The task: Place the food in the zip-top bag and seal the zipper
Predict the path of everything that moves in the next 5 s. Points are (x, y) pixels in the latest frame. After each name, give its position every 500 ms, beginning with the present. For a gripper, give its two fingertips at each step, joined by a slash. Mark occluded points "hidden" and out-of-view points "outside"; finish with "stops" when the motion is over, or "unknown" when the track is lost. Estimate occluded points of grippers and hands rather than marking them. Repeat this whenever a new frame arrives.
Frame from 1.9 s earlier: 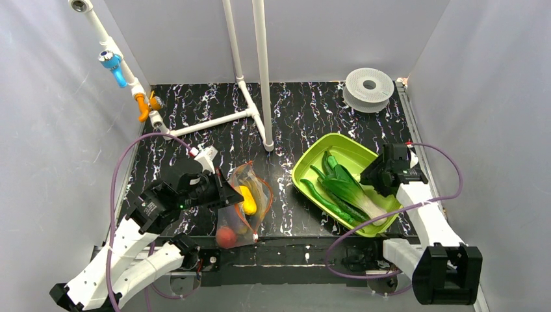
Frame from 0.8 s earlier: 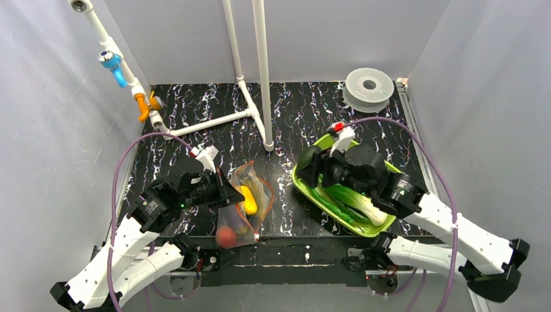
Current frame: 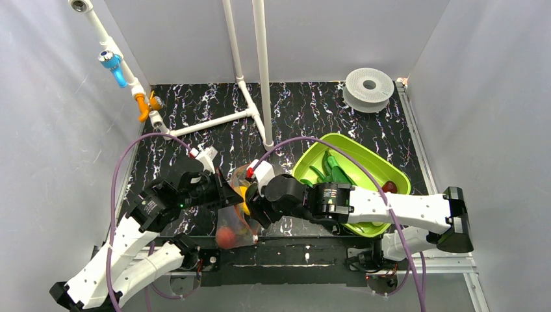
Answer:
dark green avocado: (253, 196) (250, 212) (248, 221) stops
robot's right gripper: (251, 215)/(264, 200) (250, 217)/(265, 200) (253, 212)/(270, 195) (279, 182)/(301, 168) (340, 154)/(362, 158) (368, 172)/(386, 182) (379, 180)/(398, 189) (383, 184)/(402, 193) (383, 186)/(395, 191) (380, 181)/(396, 187) (383, 177)/(406, 184)

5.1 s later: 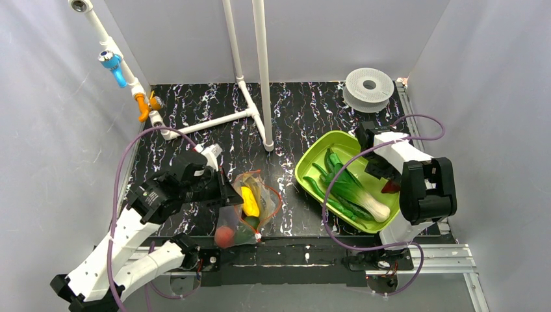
clear zip-top bag: (245, 209) (251, 209) (250, 209) (248, 207) (256, 191) (259, 179) (251, 193) (249, 199) stops
dark green avocado: (250, 224) (253, 227) (252, 227) (249, 226) (255, 211) (256, 197) (247, 214) (245, 221) stops
dark red fruit: (391, 186) (391, 186) (389, 186) (387, 185) (376, 179) hidden (340, 159) (317, 165) (271, 186) (260, 195) (262, 203)
yellow vegetable: (250, 202) (255, 203) (255, 202) (251, 202) (260, 187) (264, 175) (255, 189) (253, 197) stops
red peach: (224, 236) (229, 236) (232, 237) (228, 236) (236, 219) (238, 203) (228, 217) (225, 226) stops
purple eggplant: (234, 215) (242, 213) (242, 212) (238, 212) (246, 195) (250, 181) (242, 194) (237, 205) stops
robot's left gripper: (243, 200)/(243, 200) (243, 202)/(243, 202) (239, 205)/(239, 205) (242, 199)/(242, 199) (250, 173)/(250, 173) (246, 166)/(246, 166) (235, 180)/(235, 180) (249, 184)/(249, 184) stops
robot's right gripper: (383, 178)/(405, 186) (382, 181)/(404, 185) (384, 186)/(403, 188) (383, 184)/(397, 187) (371, 178)/(385, 181) (358, 169)/(372, 174) (340, 161)/(353, 164) (299, 172)/(309, 169) (254, 196)/(264, 187) (252, 194)/(268, 181) (263, 190)/(279, 176)

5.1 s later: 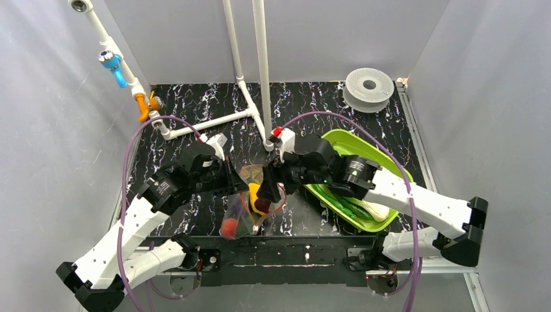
green cucumber: (351, 204) (351, 204) (351, 204) (351, 204) (347, 199) (345, 196) (344, 196) (344, 198) (334, 162) (300, 162) (275, 171)
bok choy: (357, 192) (357, 192) (357, 192) (359, 192) (365, 186) stops
robot's right gripper: (256, 194)/(272, 180) (283, 181)/(304, 167) (327, 164)/(354, 161) (316, 186)/(338, 188) (326, 179)/(348, 184) (342, 163)/(365, 168) (327, 183)/(342, 183) (333, 189)/(342, 188) (333, 185)/(341, 182) (324, 156)/(332, 154) (281, 168)/(282, 161)

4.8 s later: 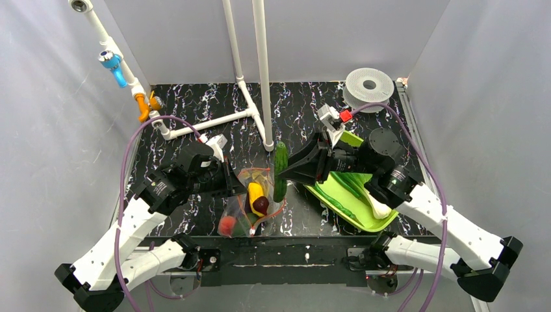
dark green avocado: (243, 223) (258, 222) (252, 223) (246, 221) (239, 222) stops
green cucumber: (280, 172) (263, 170) (262, 188) (254, 190) (248, 191) (248, 193) (249, 193) (250, 192) stops
green chili pepper: (330, 198) (330, 198) (330, 198) (330, 198) (330, 198) (330, 198) (330, 200) (335, 189) (339, 183) (337, 185) (334, 188)
yellow vegetable: (257, 198) (269, 197) (264, 197) (256, 193) (250, 194) stops
red peach: (227, 226) (240, 227) (236, 228) (230, 225) (223, 224) stops
robot's right gripper: (277, 172)/(277, 164) (261, 172)/(260, 162) (263, 184)/(265, 158) (287, 161)/(307, 148) (331, 177)/(348, 173) (328, 186)/(338, 183) (320, 195)/(332, 190) (328, 175)/(333, 173) (332, 166)/(337, 165) (331, 155)/(338, 153) (332, 172)/(348, 170)

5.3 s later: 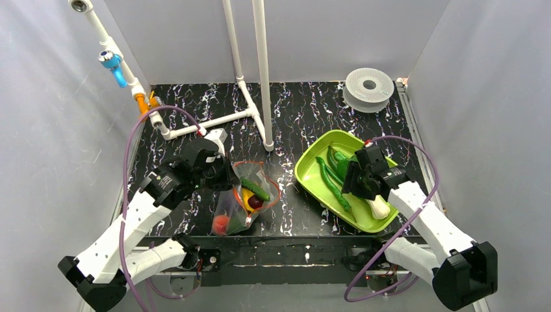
clear zip-top bag: (244, 197) (246, 188) stops
dark green avocado: (237, 220) (237, 211) stops
green cucumber: (254, 190) (256, 181) stops
long green cucumber: (338, 178) (339, 177) (341, 176) (337, 170) stops
yellow vegetable: (250, 197) (252, 190) stops
red peach: (221, 224) (223, 213) (222, 210) (224, 207) stops
purple eggplant: (235, 201) (239, 190) (241, 188) stops
robot's left gripper: (239, 180)/(239, 180) (242, 170)/(242, 170) (240, 170)/(240, 170) (242, 168)/(242, 168) (243, 167)/(243, 167) (244, 167)/(244, 167) (244, 167)/(244, 167) (243, 167)/(243, 167) (241, 167)/(241, 167) stops
robot's right gripper: (342, 190)/(358, 195) (360, 193)/(379, 205) (367, 173)/(387, 186) (363, 167)/(385, 178) (327, 156)/(337, 157) (330, 165)/(337, 165) (337, 164)/(346, 164) (327, 164)/(334, 163) (328, 167)/(335, 166) stops

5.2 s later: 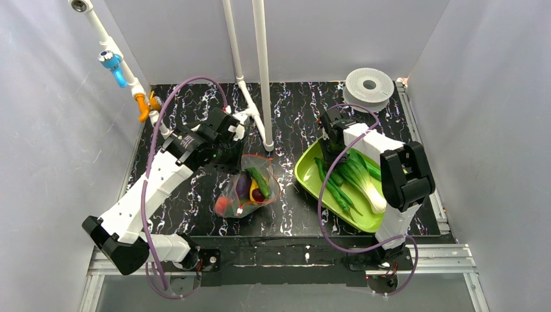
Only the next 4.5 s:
clear zip-top bag: (247, 186) (247, 186) (247, 188) (248, 189) (255, 190) (256, 192) (254, 183) (243, 182) (238, 181) (238, 180)
dark green avocado: (236, 207) (236, 207) (237, 208) (239, 209) (251, 212) (252, 214) (247, 205) (246, 201) (249, 199) (250, 196)
green cucumber: (259, 182) (259, 182) (262, 183) (262, 183) (265, 180) (265, 180) (259, 173) (248, 169) (245, 165) (245, 163)
long green cucumber: (333, 168) (332, 163) (286, 189) (265, 183) (257, 182) (243, 196) (238, 190) stops
yellow vegetable: (256, 190) (256, 190) (257, 191) (257, 190) (259, 190) (258, 190) (257, 182) (244, 181) (240, 178) (241, 177)
red peach: (224, 206) (224, 206) (224, 205) (225, 208) (237, 216) (236, 219) (233, 211) (232, 214) (237, 215) (242, 213)
robot's left gripper: (241, 170)/(241, 170) (241, 171)/(241, 171) (243, 172)/(243, 172) (251, 175)/(251, 175) (248, 175)/(248, 175) (247, 174)/(247, 174) (246, 174)/(246, 174) (235, 163)/(235, 163) (226, 166)/(226, 166) (230, 161)/(230, 161)
robot's right gripper: (329, 169)/(334, 168) (329, 161)/(329, 161) (299, 159)/(299, 159) (276, 194)/(276, 194) (255, 175)/(257, 175) (250, 171)/(257, 172) (250, 167)/(262, 167) (264, 170)/(276, 166) (262, 200)/(274, 191) (254, 190)/(264, 182)

